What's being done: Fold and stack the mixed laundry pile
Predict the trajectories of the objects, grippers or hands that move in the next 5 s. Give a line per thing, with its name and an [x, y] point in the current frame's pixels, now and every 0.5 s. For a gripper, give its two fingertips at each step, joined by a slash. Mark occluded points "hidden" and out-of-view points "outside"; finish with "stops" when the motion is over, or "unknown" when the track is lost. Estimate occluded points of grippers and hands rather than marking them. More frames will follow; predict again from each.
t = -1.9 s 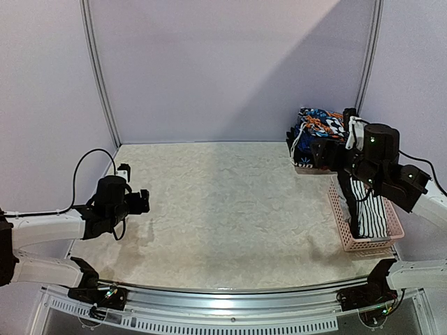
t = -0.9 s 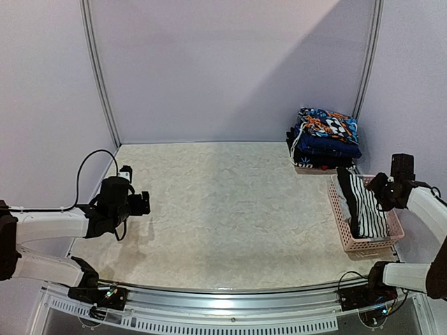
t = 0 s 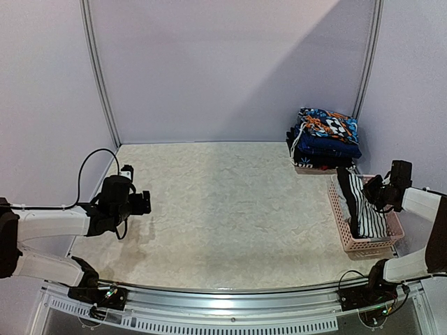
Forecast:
black and white striped tank top: [369, 209] [377, 200] [341, 144] [263, 148] [221, 166] [228, 172] [227, 184] [228, 185] [229, 188] [231, 198] [226, 210]
robot's left gripper: [126, 195]/[150, 196] [127, 195]/[150, 196] [127, 195]/[150, 196] [127, 194]/[150, 195] [141, 193]/[160, 197] [176, 191]/[189, 205] [187, 179]/[199, 190] [204, 193]/[212, 207] [209, 190]/[214, 195] [216, 192]/[216, 192] [216, 186]/[216, 186]
robot's right gripper: [364, 190]/[364, 190] [373, 172]/[373, 173] [352, 119]/[352, 119] [266, 96]/[266, 96] [225, 116]/[225, 116] [222, 124]/[222, 124] [220, 140]/[220, 140] [220, 138]/[220, 138] [223, 143]/[223, 143] [231, 142]/[233, 142] [231, 159]/[250, 151]

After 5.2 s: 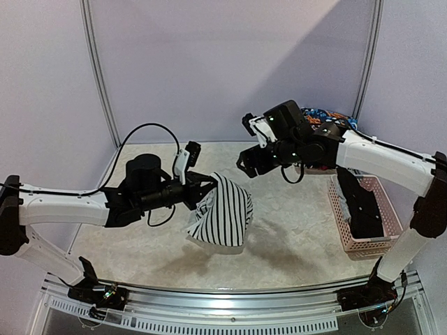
black and white striped tank top: [223, 214] [229, 204] [220, 189] [172, 162] [198, 202] [220, 216] stops
robot's left gripper: [218, 182]/[218, 182] [237, 160]/[237, 160] [218, 144]/[218, 144] [149, 83]/[149, 83] [252, 178]/[252, 178] [260, 197]/[267, 198] [217, 186]/[234, 193] [171, 203]/[190, 210] [156, 221]/[172, 227] [158, 234]/[169, 238] [167, 231]/[176, 234]
robot's right gripper: [238, 164]/[260, 155] [261, 173]/[285, 162] [263, 180]/[287, 171] [280, 160]/[305, 156] [298, 167]/[325, 166] [293, 174]/[320, 172] [290, 173]/[316, 170] [280, 173]/[306, 169] [270, 171]/[296, 166] [267, 171]/[293, 166] [273, 174]/[298, 169]

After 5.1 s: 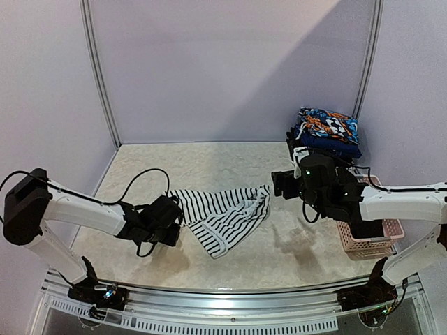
black and white striped tank top: [220, 216] [220, 216] [220, 216] [220, 216] [217, 216] [212, 215] [206, 215] [200, 214] [199, 214] stops
robot's left gripper: [168, 230]/[177, 233] [178, 226]/[179, 226] [179, 219]/[179, 219] [175, 209]/[175, 209] [169, 200]/[169, 200] [164, 192]/[164, 192] [159, 189]/[159, 189] [153, 183]/[153, 183] stops
robot's right gripper: [273, 174]/[299, 169] [275, 173]/[301, 169] [276, 177]/[302, 172] [274, 175]/[299, 170] [272, 175]/[295, 170] [268, 179]/[291, 173] [266, 182]/[288, 175] [263, 182]/[284, 174] [260, 185]/[280, 176] [237, 175]/[255, 169] [226, 186]/[242, 182]

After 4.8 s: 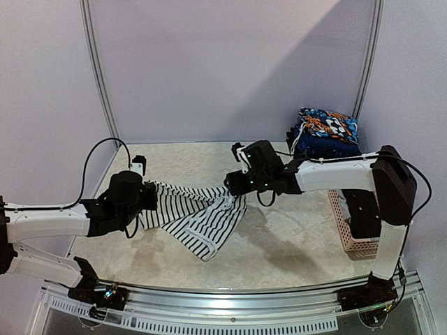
black and white striped tank top: [196, 215] [196, 215] [199, 216] [201, 216] [203, 218] stops
robot's left gripper: [151, 186]/[151, 186] [151, 186]/[151, 186] [148, 185]/[148, 185] [140, 181]/[140, 181] [142, 185]/[142, 185] [148, 190]/[148, 190] stops
robot's right gripper: [226, 183]/[244, 178] [229, 191]/[241, 188] [246, 197]/[247, 197] [271, 201]/[272, 201] [279, 208]/[284, 207] [273, 205]/[284, 201] [248, 216]/[258, 212] [246, 221]/[255, 219] [247, 225]/[256, 223] [250, 230]/[255, 229] [250, 223]/[250, 223]

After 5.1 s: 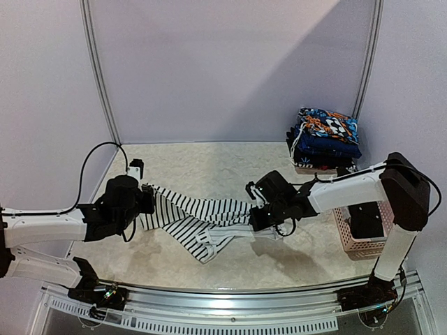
black and white striped tank top: [205, 221] [204, 219] [204, 218] [205, 213] [206, 196] [211, 182] [223, 180] [212, 216] [207, 228] stops
robot's left gripper: [149, 188]/[149, 188] [147, 186]/[147, 186] [145, 183]/[145, 183] [140, 179]/[140, 179] [132, 157]/[132, 157] [118, 132]/[118, 132] [99, 109]/[99, 109] [141, 159]/[149, 158] [142, 165]/[163, 165] [147, 193]/[168, 194] [154, 200]/[172, 200]
robot's right gripper: [251, 222]/[251, 222] [256, 211]/[256, 211] [261, 201]/[261, 201] [266, 184]/[267, 184] [274, 152]/[274, 152] [293, 132]/[294, 132] [324, 105]/[324, 105] [255, 145]/[264, 144] [258, 153]/[276, 152] [238, 179]/[253, 175] [226, 195]/[239, 192]

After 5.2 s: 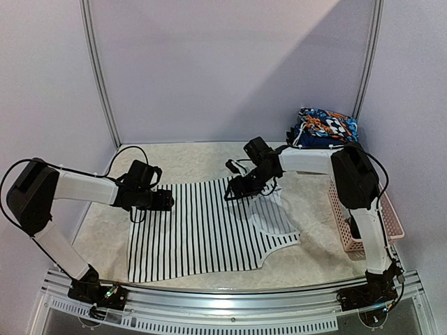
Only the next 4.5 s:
black and white striped tank top: [206, 228] [208, 223] [212, 218] [217, 212] [223, 207] stops
robot's left gripper: [156, 202]/[174, 203] [162, 202]/[179, 202] [170, 195]/[186, 195] [177, 190]/[192, 189] [183, 184]/[198, 184] [186, 183]/[201, 182] [186, 182]/[201, 182] [169, 176]/[185, 176] [152, 196]/[170, 197] [142, 219]/[158, 220]
robot's right gripper: [226, 198]/[239, 196] [233, 194]/[244, 193] [239, 188]/[250, 188] [246, 183]/[256, 184] [252, 180]/[262, 181] [254, 179]/[264, 180] [256, 179]/[267, 181] [256, 172]/[266, 174] [254, 174]/[266, 175] [260, 191]/[275, 191]

